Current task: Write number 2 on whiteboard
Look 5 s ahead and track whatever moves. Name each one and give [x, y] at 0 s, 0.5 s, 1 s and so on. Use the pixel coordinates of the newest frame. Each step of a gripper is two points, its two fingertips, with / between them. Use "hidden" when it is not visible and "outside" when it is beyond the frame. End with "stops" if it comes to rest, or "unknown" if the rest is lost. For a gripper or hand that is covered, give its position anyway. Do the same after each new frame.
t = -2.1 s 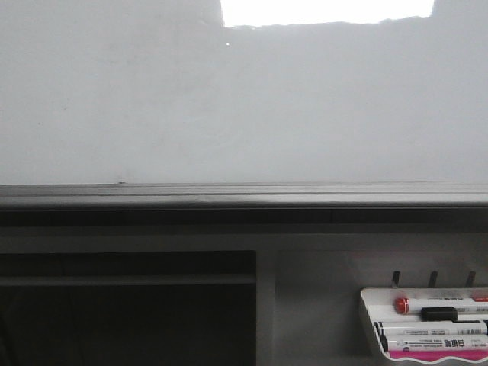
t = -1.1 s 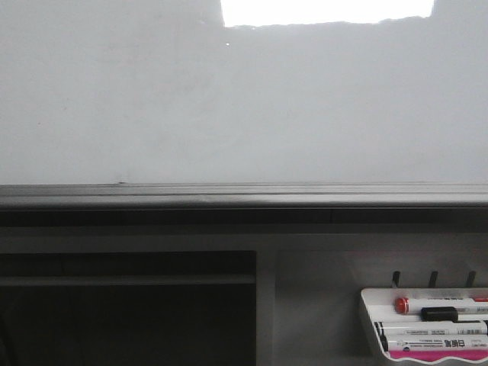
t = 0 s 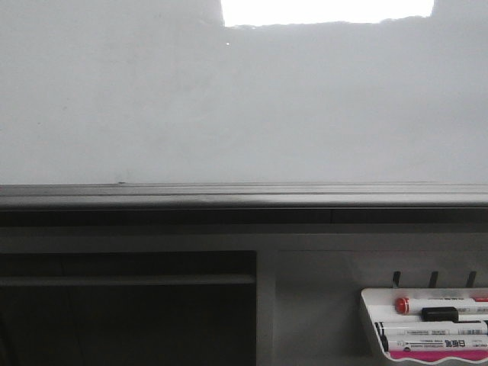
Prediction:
tape-wrapped black marker with red attachment: hidden hidden hidden hidden hidden hidden [49, 30] [169, 32] [194, 33] stops
right gripper: outside outside outside outside outside outside outside [433, 20]/[429, 36] [344, 45]/[347, 44] [232, 78]/[244, 55] [221, 46]/[232, 41]

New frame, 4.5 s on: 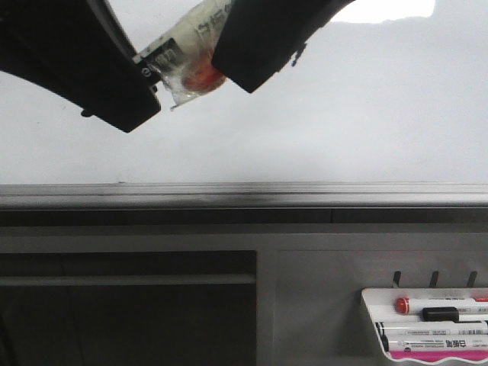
tape-wrapped black marker with red attachment: [195, 35] [197, 33] [198, 32] [199, 32] [223, 19] [267, 0] [297, 1] [232, 15] [208, 22] [224, 59] [238, 77]
left gripper: [144, 120]/[143, 94] [147, 117]/[145, 92] [149, 115]/[146, 91] [149, 122]/[143, 83] [148, 131]/[139, 72] outside outside outside outside outside outside
right gripper: [232, 78]/[244, 55] [221, 46]/[232, 41] [217, 29]/[225, 32] [223, 32]/[228, 32] [226, 33]/[230, 33] outside outside [220, 12]/[246, 14] [212, 15]/[235, 18] [222, 53]/[246, 57] [230, 84]/[255, 88]

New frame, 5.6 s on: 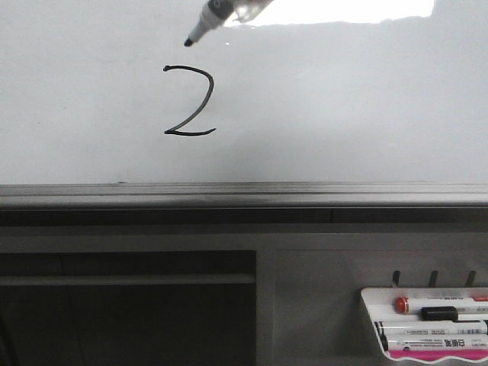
tape-wrapped black marker with red attachment: [240, 0] [133, 0] [162, 0] [186, 0] [183, 0] [175, 0] [103, 1] [4, 2] hidden hidden hidden
left gripper: outside [30, 73]/[38, 40] [149, 72]/[144, 24] [176, 40]/[168, 18] [172, 25]/[165, 6] [160, 29]/[154, 10] [151, 32]/[146, 12] outside outside outside outside

